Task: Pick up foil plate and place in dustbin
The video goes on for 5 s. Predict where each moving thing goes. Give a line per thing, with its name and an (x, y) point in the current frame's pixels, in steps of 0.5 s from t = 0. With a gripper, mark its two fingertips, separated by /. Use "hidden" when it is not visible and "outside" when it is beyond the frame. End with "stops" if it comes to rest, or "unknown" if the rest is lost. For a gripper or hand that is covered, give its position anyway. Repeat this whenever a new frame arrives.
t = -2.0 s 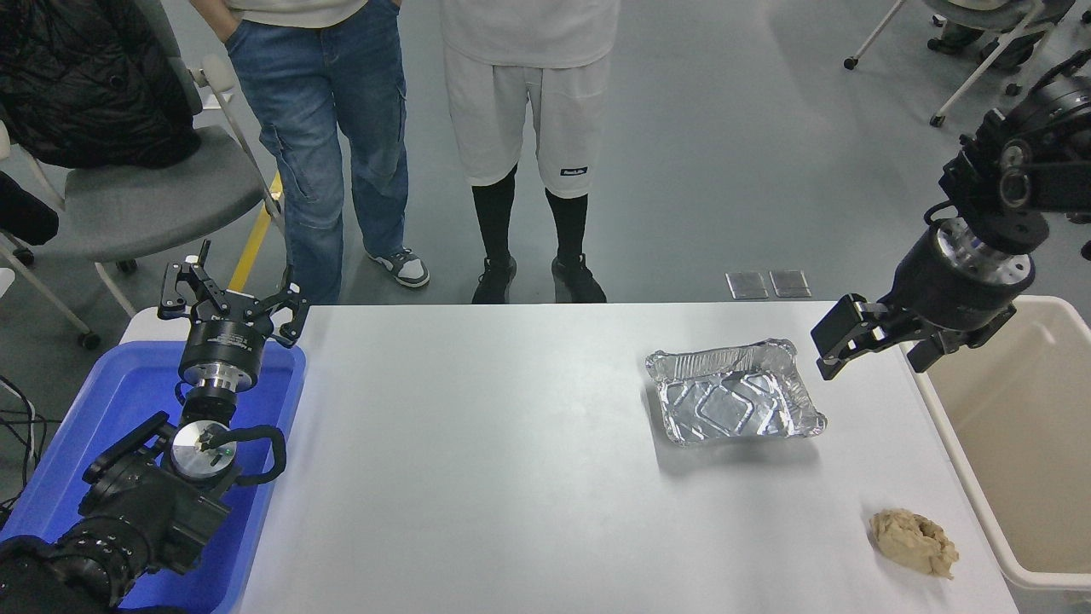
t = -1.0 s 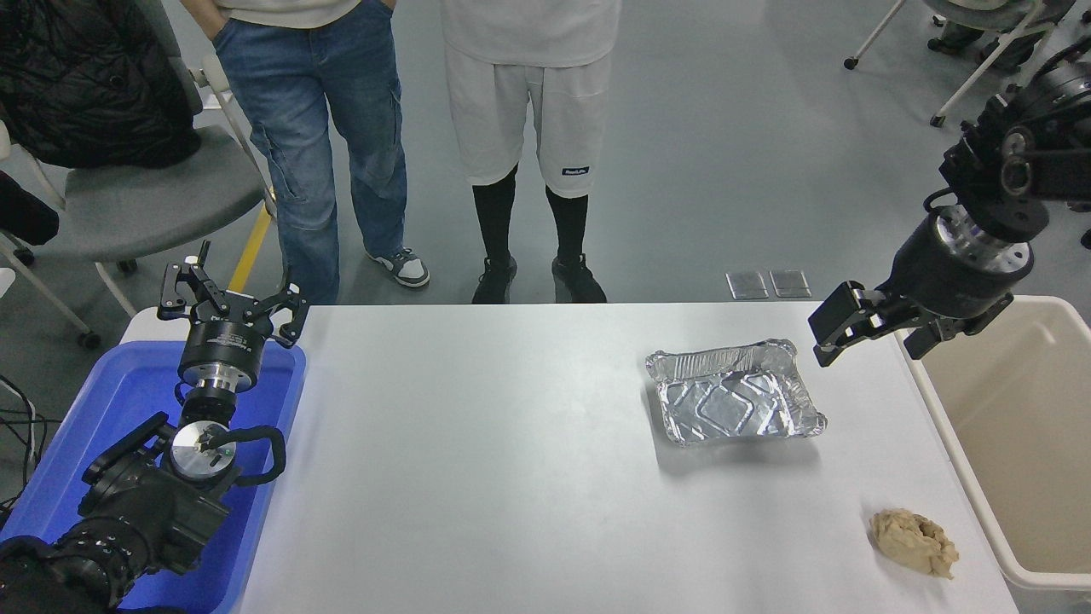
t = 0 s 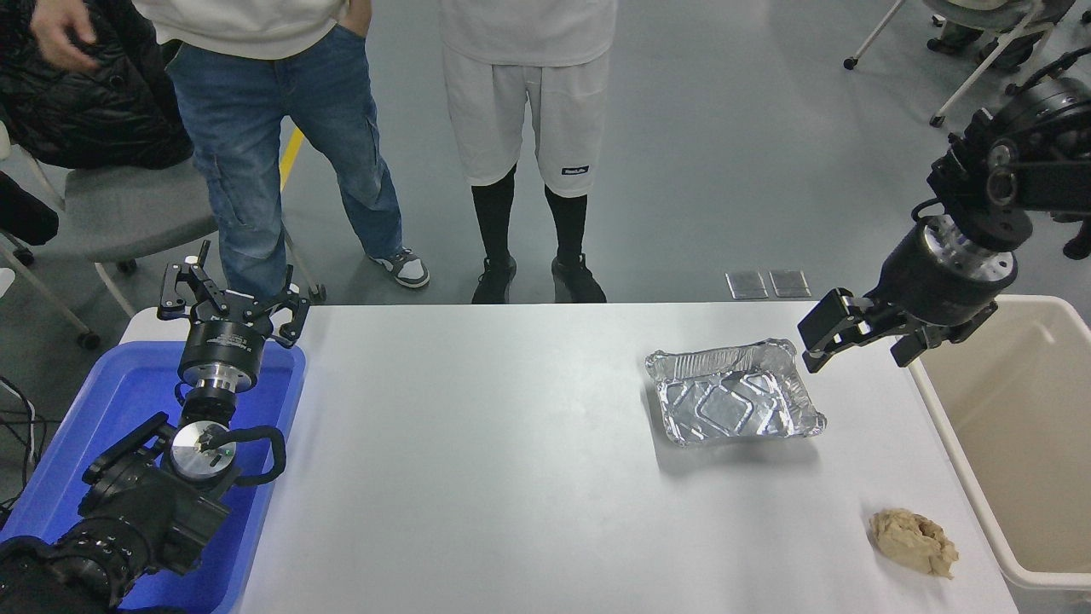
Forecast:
right gripper: (811, 370)/(898, 363) (773, 362)/(856, 365) (764, 367)/(842, 372) (765, 363)/(834, 367) (761, 368)/(815, 373) (756, 384)/(797, 393) (754, 396)/(787, 407) (764, 400)/(782, 411) (770, 404)/(776, 412) (774, 408)/(777, 416) (811, 404)/(817, 413)

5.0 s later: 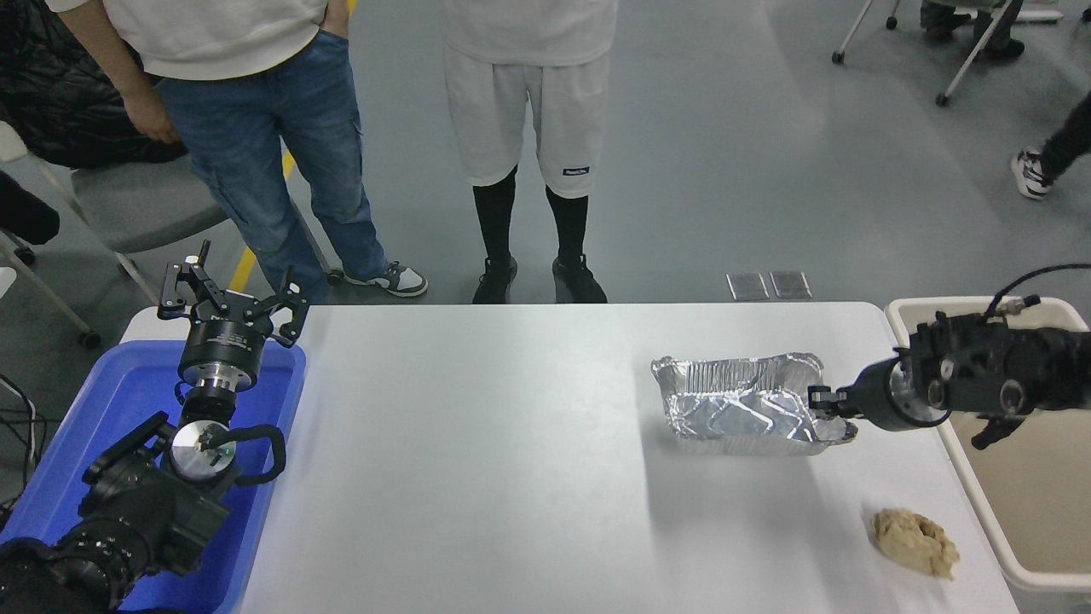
aluminium foil tray: (750, 404) (799, 372) (849, 268) (890, 197) (970, 197) (1062, 218) (1084, 243) (1084, 302) (1081, 335) (1072, 347) (1065, 361)
right gripper: (811, 404)/(818, 413) (877, 374)/(886, 381) (938, 270)/(948, 277) (987, 203)/(997, 210) outside outside outside outside outside outside outside

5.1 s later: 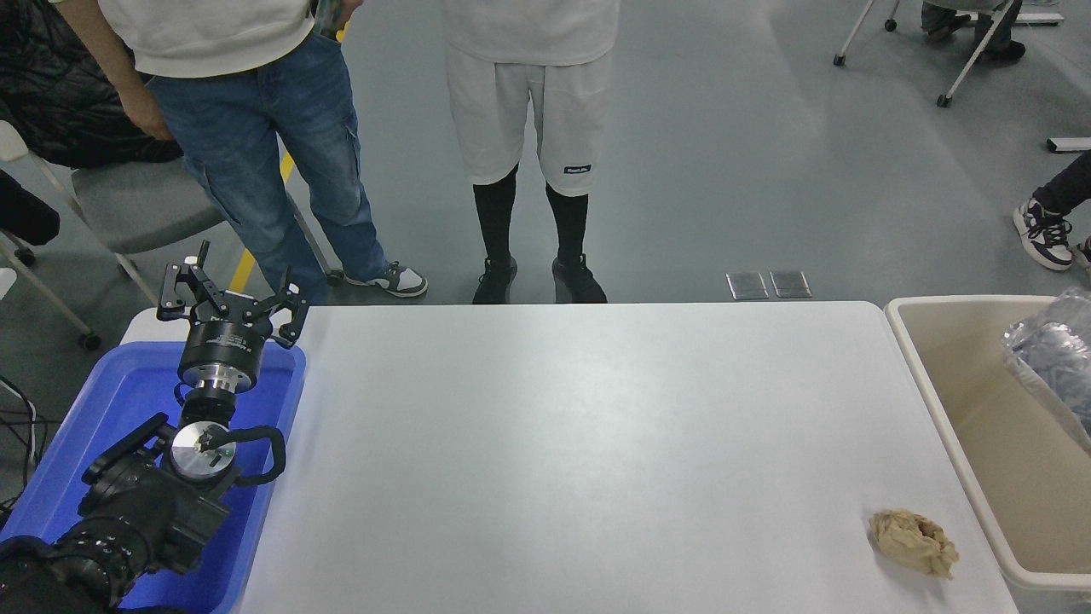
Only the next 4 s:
aluminium foil tray: (1064, 365) (1049, 393) (1019, 433) hidden hidden hidden hidden hidden hidden
right gripper: outside outside outside outside outside (1023, 444)/(1075, 498) (983, 462)/(1057, 516) (991, 451)/(1081, 493) (973, 394)/(1074, 420)

